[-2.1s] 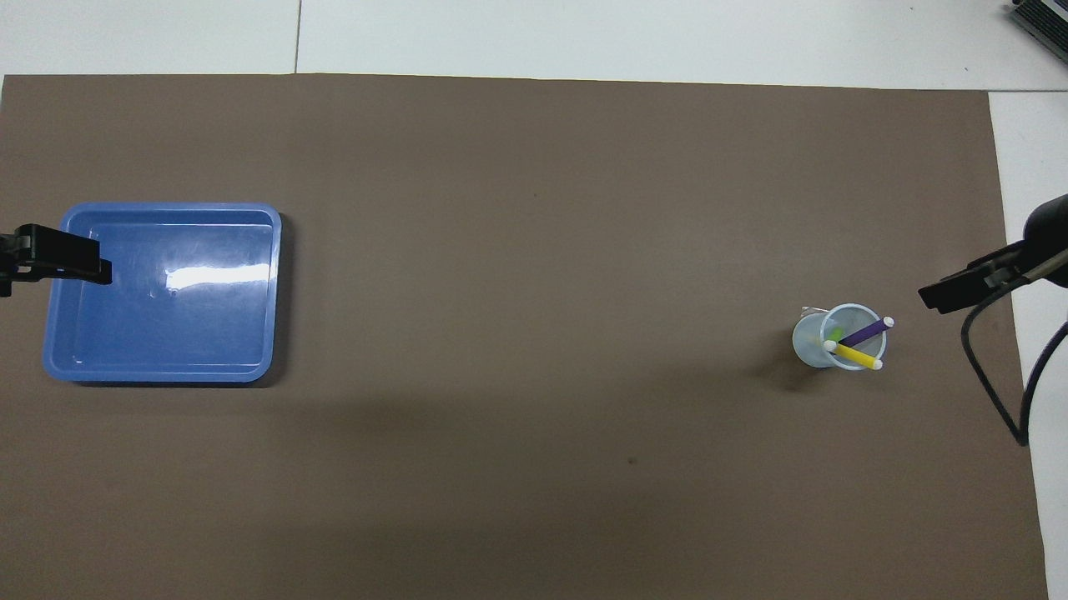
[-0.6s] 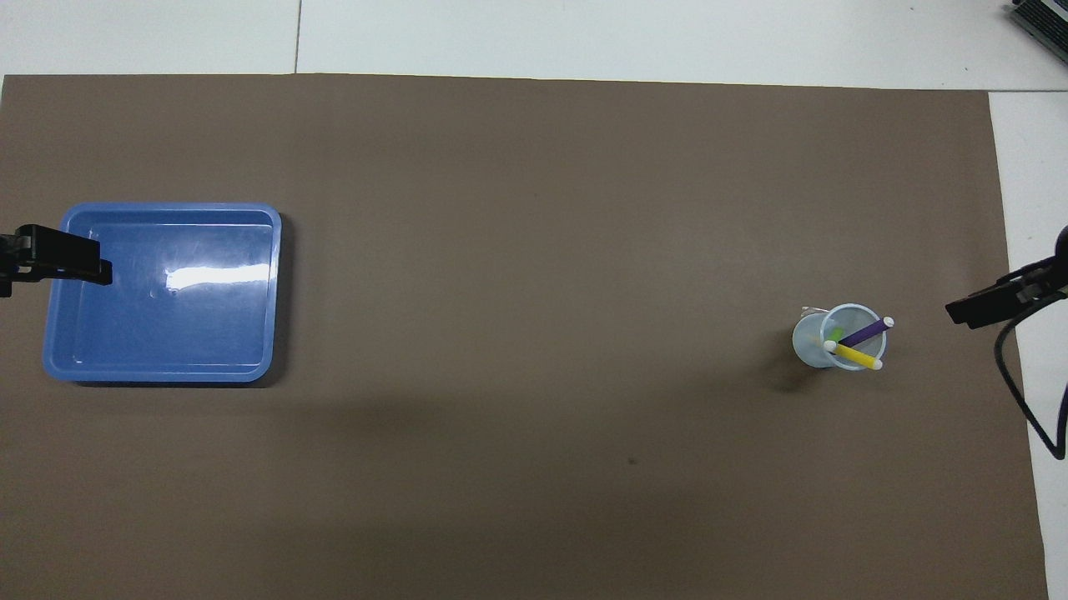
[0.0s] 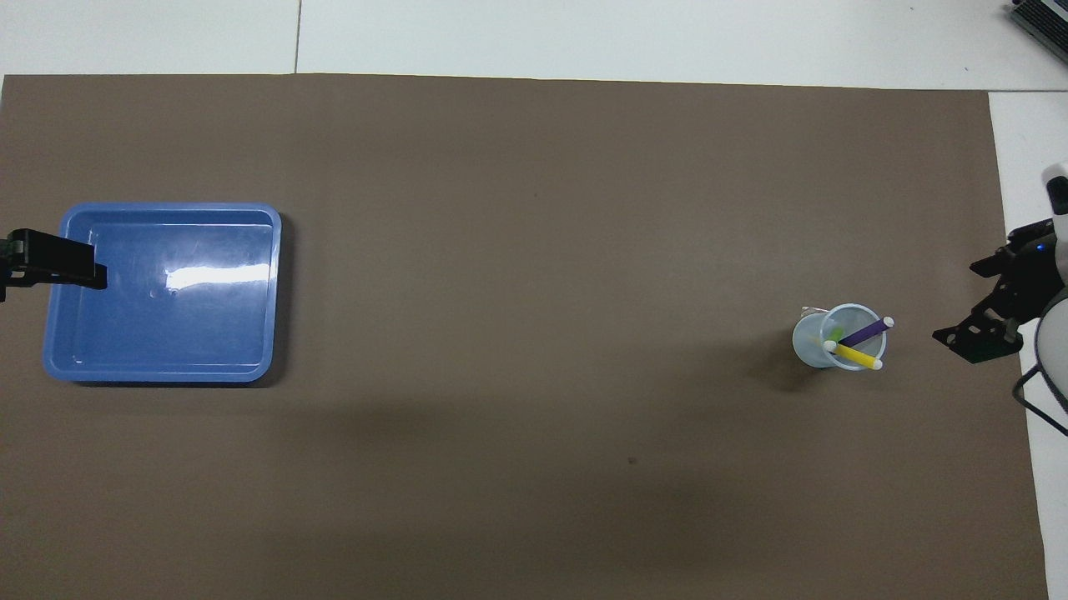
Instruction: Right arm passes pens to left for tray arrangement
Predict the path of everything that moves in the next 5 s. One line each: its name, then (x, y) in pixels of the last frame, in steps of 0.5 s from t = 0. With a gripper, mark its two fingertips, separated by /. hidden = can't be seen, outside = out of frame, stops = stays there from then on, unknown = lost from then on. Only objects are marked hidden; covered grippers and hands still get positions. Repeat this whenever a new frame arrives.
robot's left gripper: (95, 277)/outside (91, 276)/outside (105, 273)/(16, 301) (219, 318)/(153, 366) (348, 320)/(315, 387) (380, 305)/(374, 381) (427, 320)/(427, 386) (431, 320)/(431, 385) (426, 313)/(428, 380) (419, 306)/(422, 373) (409, 300)/(414, 367)
robot's right gripper: (975, 274)/(942, 338) (929, 272)/(922, 339) (892, 288)/(892, 336) (883, 299)/(884, 346) (877, 300)/(875, 346) (876, 307)/(875, 346) (877, 315)/(876, 339) (868, 322)/(867, 328) (867, 326)/(867, 326) (874, 312)/(872, 345) (887, 320)/(885, 354)

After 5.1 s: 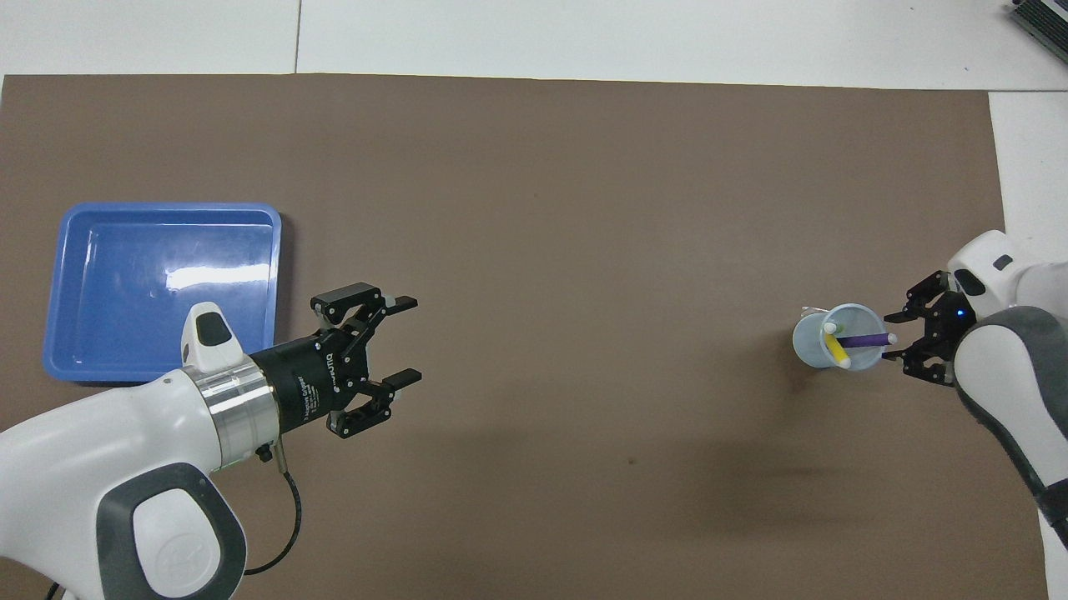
purple pen: (854, 342) (854, 342) (854, 342) (859, 343) (875, 340) (854, 337) (773, 334) (689, 323) (546, 335) (514, 343) (514, 344)
robot's left gripper: (406, 298)/(412, 366) (397, 290)/(405, 359) (393, 287)/(403, 356) (394, 290)/(403, 360) (382, 294)/(387, 368) (390, 297)/(396, 373) (387, 290)/(397, 368) (427, 303)/(439, 382) (469, 322)/(475, 398) (492, 317)/(497, 389) (505, 307)/(511, 378)
robot's right gripper: (891, 321)/(889, 355) (887, 323)/(886, 356) (885, 329)/(884, 356) (882, 337)/(881, 349) (906, 332)/(905, 345) (953, 330)/(953, 344) (824, 328)/(819, 341) (638, 333)/(627, 341) (551, 353)/(538, 358) stops

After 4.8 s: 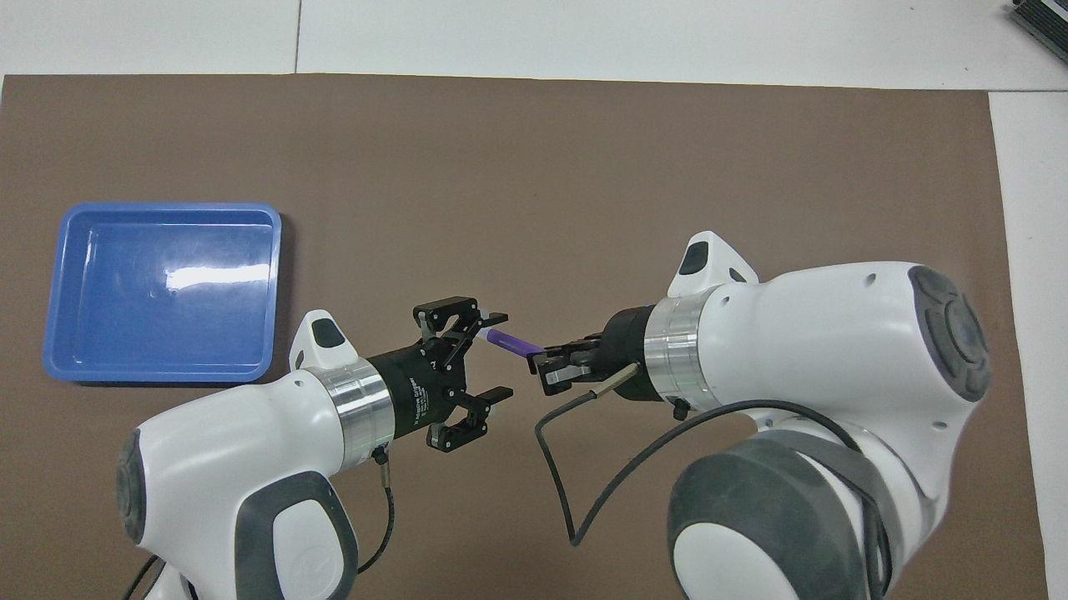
purple pen: (514, 343) (515, 345) (515, 346) (516, 349) (485, 359) (403, 364) (291, 354) (213, 339) (201, 324) (205, 309) (218, 303)
robot's left gripper: (500, 315)/(506, 384) (510, 307)/(516, 369) (521, 332)/(522, 346) (522, 333)/(523, 348) (514, 353)/(512, 367) (412, 359)/(403, 370) (297, 347)/(284, 352) (217, 342)/(203, 344) (205, 318)/(192, 319) (215, 306)/(203, 307) (229, 305)/(217, 305)
robot's right gripper: (546, 358)/(533, 363) (547, 357)/(534, 362) (548, 357)/(535, 362) (549, 358)/(535, 363) (600, 343)/(537, 367) (735, 345)/(667, 374) (881, 335)/(812, 357) (898, 333)/(838, 351) (865, 307)/(818, 340) (846, 314)/(824, 334) (841, 314)/(821, 332)

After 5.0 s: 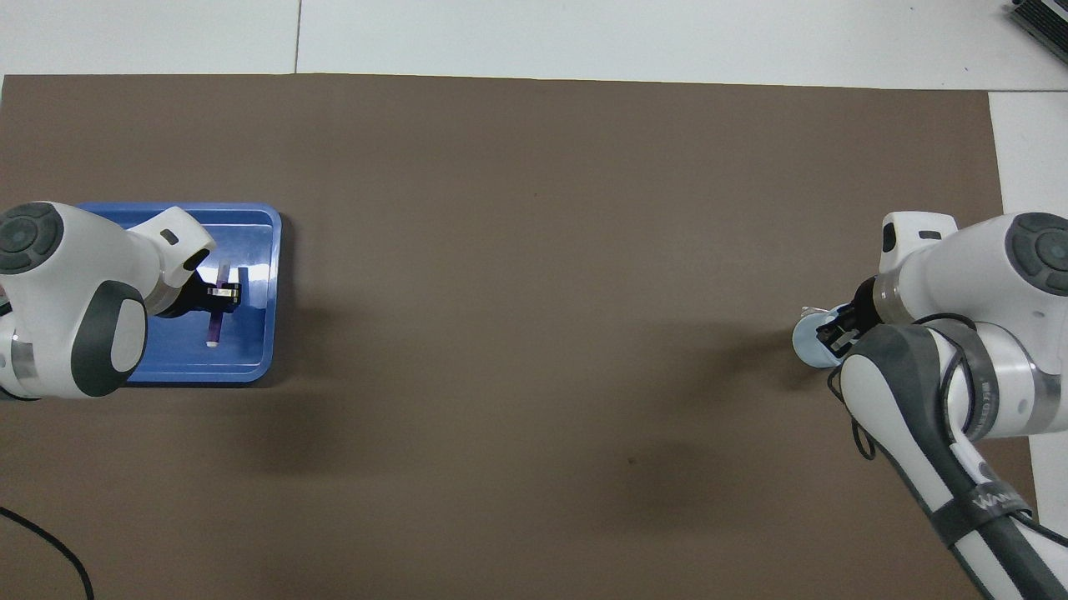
green pen: hidden hidden hidden hidden (841, 326) (878, 314) (844, 299) (699, 312) (631, 306) (578, 302) (525, 298)
robot's left gripper: (228, 305)/(217, 305) (236, 304)/(225, 304) (246, 303)/(216, 303) (242, 303)/(210, 303) (230, 288)/(197, 291) (243, 274)/(201, 285) (319, 261)/(285, 292) (322, 217)/(312, 268) (365, 212)/(375, 262) (409, 251)/(422, 312) (460, 265)/(479, 330)
robot's right gripper: (841, 314)/(822, 332) (841, 313)/(822, 331) (841, 312)/(826, 326) (841, 311)/(826, 324) (841, 312)/(832, 320) (893, 286)/(883, 296) (839, 272)/(827, 281) (722, 288)/(709, 286) (614, 278)/(603, 269) (536, 279)/(529, 267) (520, 290)/(513, 277)

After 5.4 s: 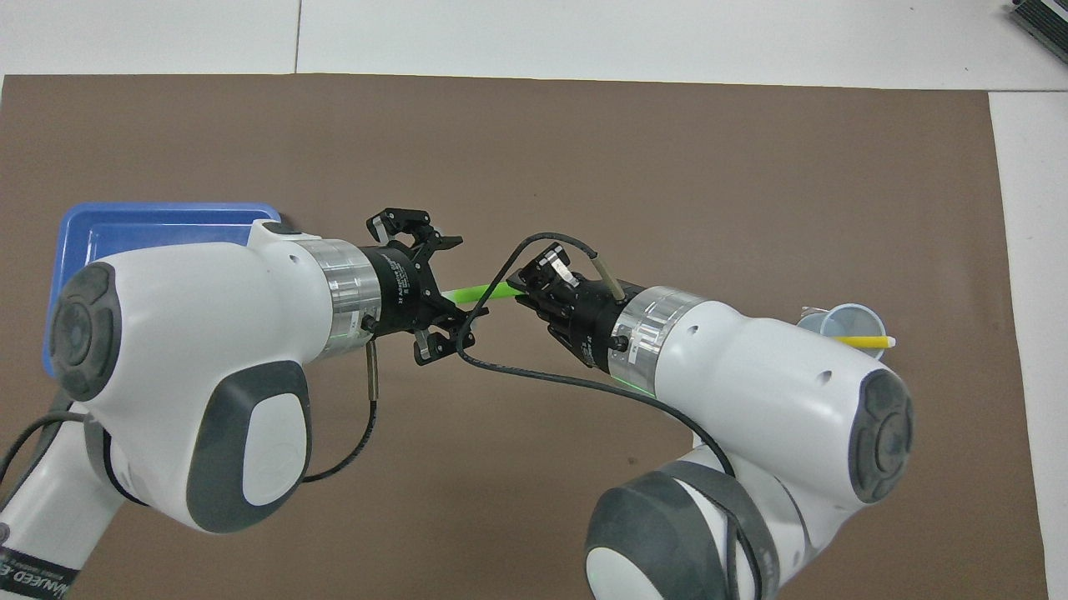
green pen: (479, 295) (482, 294) (488, 306) (491, 310) (489, 313) (489, 321) (472, 337) (419, 363) (260, 370) (164, 365) (114, 334)
robot's left gripper: (455, 243)/(479, 308) (459, 237)/(485, 299) (485, 264)/(507, 326) (492, 277)/(507, 323) (489, 302)/(493, 316) (488, 306)/(491, 320) (479, 322)/(479, 337) (399, 361)/(389, 371) (251, 364)/(237, 366) (141, 357)/(126, 356) (112, 323)/(98, 323)
robot's right gripper: (521, 291)/(515, 278) (528, 292)/(521, 280) (528, 303)/(519, 292) (528, 304)/(519, 293) (527, 306)/(518, 295) (527, 312)/(517, 300) (567, 342)/(522, 300) (711, 346)/(648, 334) (825, 332)/(768, 360) (868, 315)/(841, 378) (887, 321)/(880, 374)

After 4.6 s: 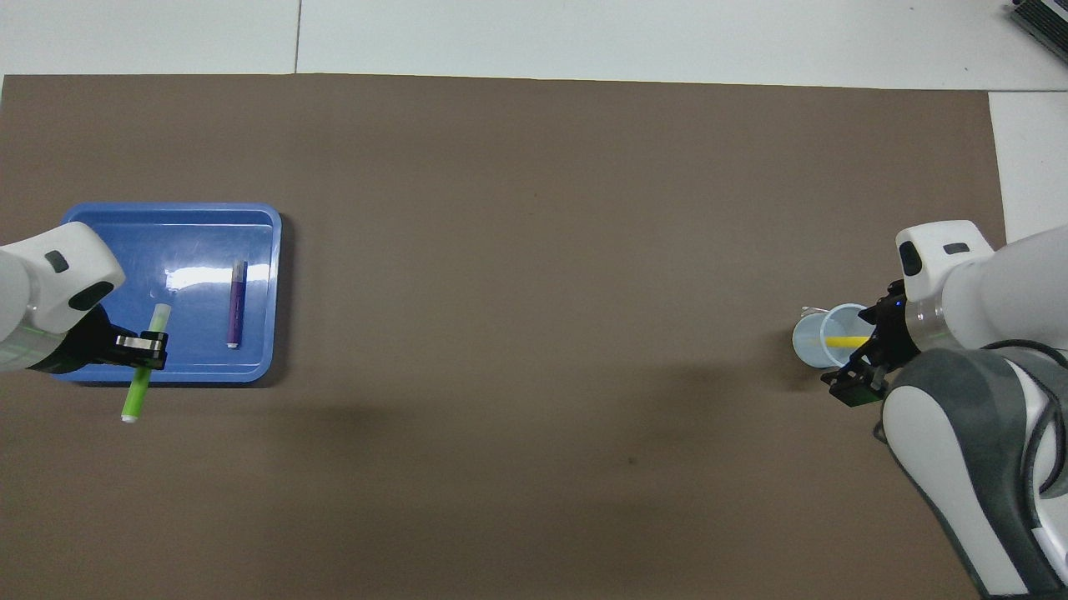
green pen: (145, 363) (107, 324) (135, 306) (164, 303) (178, 305) stops
yellow pen: (853, 342) (853, 342) (853, 342) (853, 342) (853, 343) (854, 345) (854, 340) (860, 340) (891, 349) (799, 347) (689, 322)
robot's left gripper: (121, 350)/(107, 349) (115, 317)/(102, 316) (141, 302)/(129, 301) (170, 300)/(159, 300) (183, 301)/(172, 301) (193, 297)/(162, 297) (188, 292)/(156, 291) (167, 274)/(108, 277) (209, 247)/(150, 270) (239, 239)/(180, 269) (290, 249)/(240, 300)
robot's right gripper: (879, 309)/(863, 375) (888, 323)/(883, 371) (890, 327)/(889, 355) (885, 333)/(884, 355) (884, 336)/(883, 356) (882, 339)/(881, 351) (881, 331)/(879, 343) (901, 336)/(899, 348) (944, 340)/(943, 354) (834, 346)/(827, 358) (689, 321)/(679, 330)

